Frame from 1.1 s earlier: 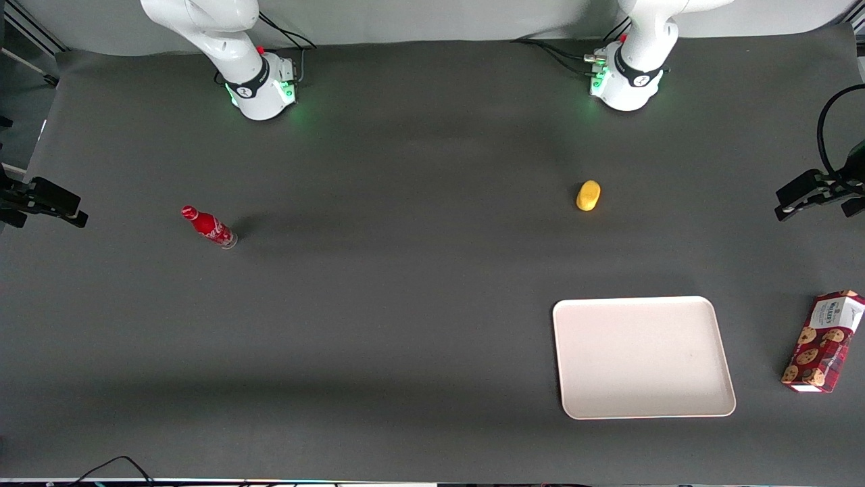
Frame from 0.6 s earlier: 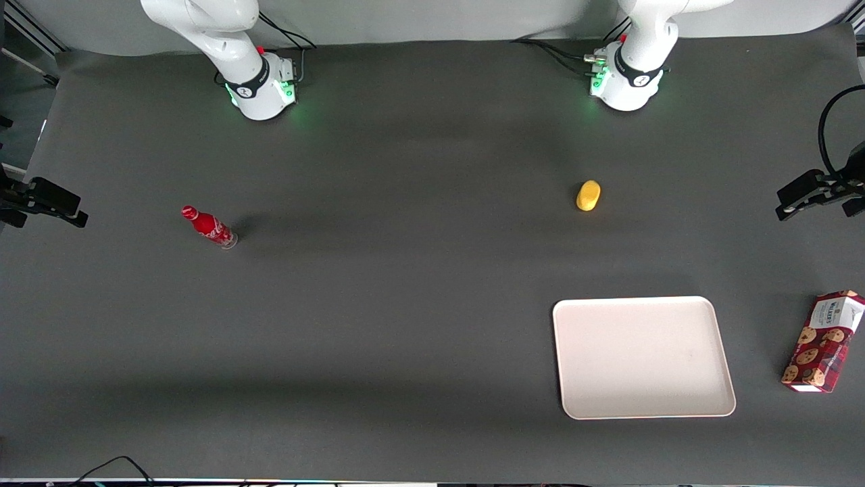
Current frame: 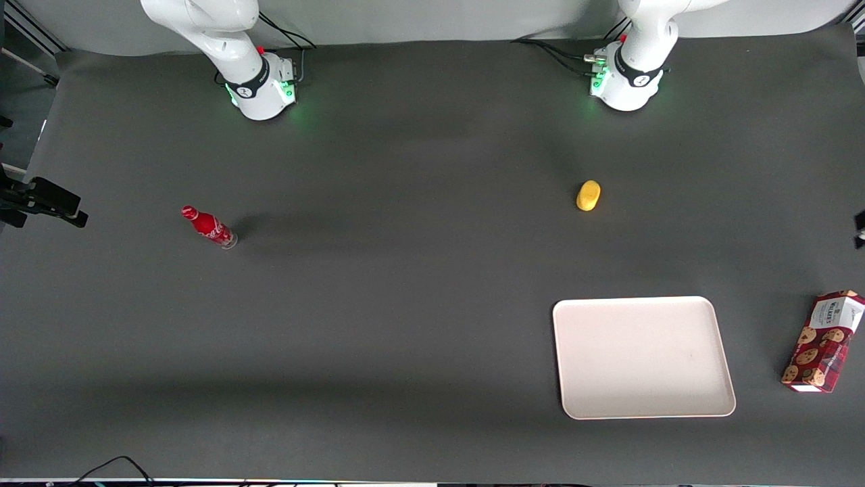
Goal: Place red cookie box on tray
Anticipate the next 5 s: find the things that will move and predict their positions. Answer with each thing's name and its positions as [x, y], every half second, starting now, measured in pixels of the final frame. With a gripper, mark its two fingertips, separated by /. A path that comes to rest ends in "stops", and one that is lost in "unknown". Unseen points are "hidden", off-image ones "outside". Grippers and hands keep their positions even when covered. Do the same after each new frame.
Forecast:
red cookie box: [823, 342] [823, 342] [823, 342] [823, 342] [825, 341] [836, 336] [847, 328] [842, 292] [792, 301] [747, 345] [724, 360]
gripper: [861, 249]/outside outside [842, 326]/outside [816, 326]/[863, 346] [808, 335]/[847, 351] [818, 345]/[823, 348] [846, 333]/[850, 335] [854, 280]/[858, 281] [780, 306]/[784, 306] [736, 350]/[740, 350] [722, 364]/[725, 364]

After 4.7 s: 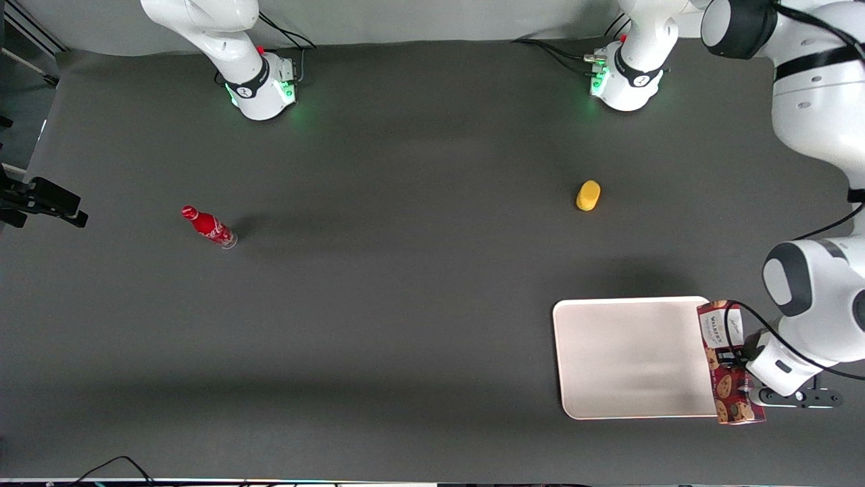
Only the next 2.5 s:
red cookie box: [730, 361] [719, 359] [711, 357] stops
gripper: [726, 366]/[730, 366] [716, 362]/[719, 362] [707, 361]/[715, 360] [714, 366]/[752, 363] [758, 309]/[806, 304] [778, 225]/[839, 223]

